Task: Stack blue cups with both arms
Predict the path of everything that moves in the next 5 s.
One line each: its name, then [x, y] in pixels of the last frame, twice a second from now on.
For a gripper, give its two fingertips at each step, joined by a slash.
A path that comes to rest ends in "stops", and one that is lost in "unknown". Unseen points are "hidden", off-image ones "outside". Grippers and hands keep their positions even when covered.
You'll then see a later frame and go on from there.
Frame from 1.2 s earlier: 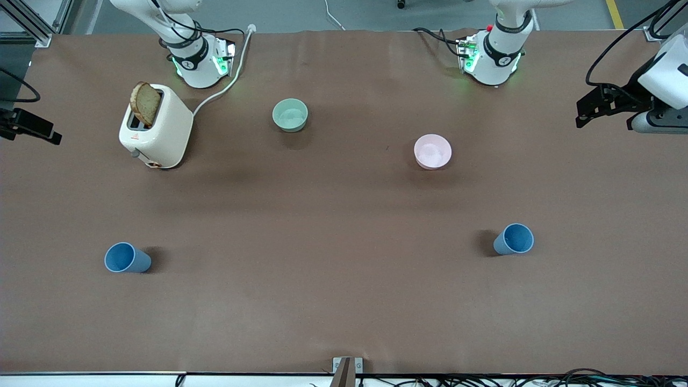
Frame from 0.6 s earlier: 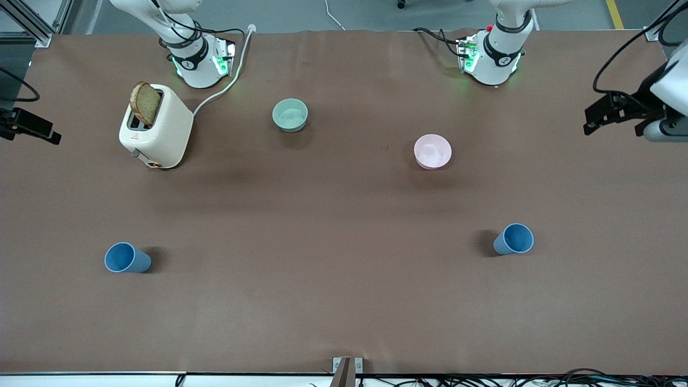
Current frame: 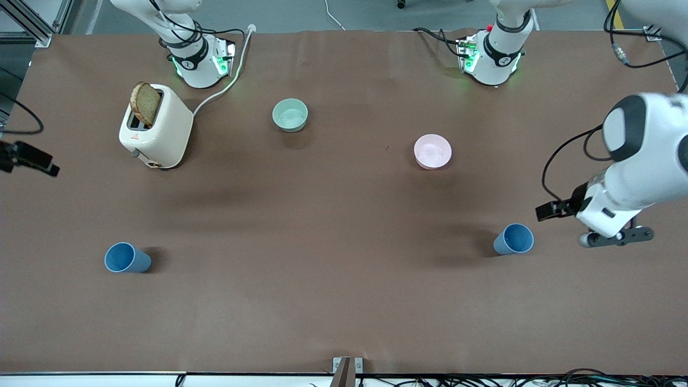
blue cup: [127, 258] [127, 258] [127, 258] [126, 258] [121, 256] [116, 255] [128, 252] [185, 243] [267, 217] [336, 186] [352, 183]
blue cup: [514, 240] [514, 240] [514, 240] [506, 237] [452, 219] [398, 202] [362, 196] [353, 200] stops
robot's left gripper: [540, 218]/[575, 214] [516, 242]/[546, 235] [519, 237]/[543, 230] [522, 232]/[530, 230] [522, 234]/[524, 233] [439, 206]/[441, 205] [363, 186]/[364, 185] [357, 192]/[361, 190] [357, 201]/[378, 186] [433, 195]/[466, 176] [543, 169]/[588, 158]
robot's right gripper: [14, 171]/[56, 175] [52, 231]/[87, 233] [82, 250]/[114, 252] [107, 254]/[131, 256] [114, 256]/[120, 257] [113, 258]/[114, 258] [101, 252]/[102, 252] [174, 245]/[175, 246] [262, 217]/[264, 217] [325, 186]/[327, 186] [340, 186]/[341, 187]

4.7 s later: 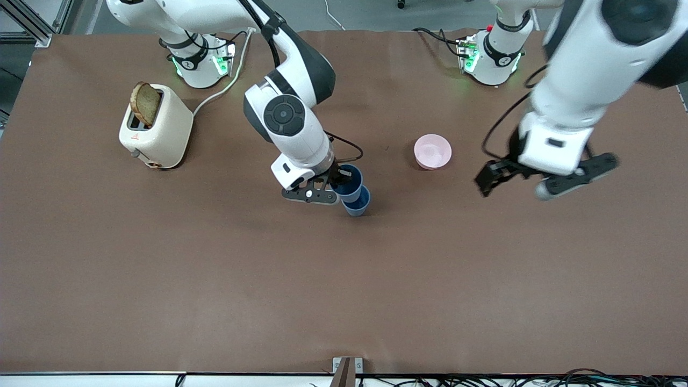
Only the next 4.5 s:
blue cup: [347, 183] [356, 184] [356, 185] [356, 189] [356, 193] stops
robot's left gripper: [485, 192]/[522, 176] [570, 153]/[618, 145] [590, 133]/[639, 131] [574, 126]/[620, 126] stops
robot's right gripper: [334, 185]/[335, 185] [342, 185]/[343, 186] [343, 187]/[344, 187] [342, 190]/[344, 190] [341, 191]/[346, 191] [323, 194]/[347, 198] [231, 187]/[266, 195] [119, 188]/[156, 199] [22, 158]/[61, 168] [17, 141]/[58, 147]

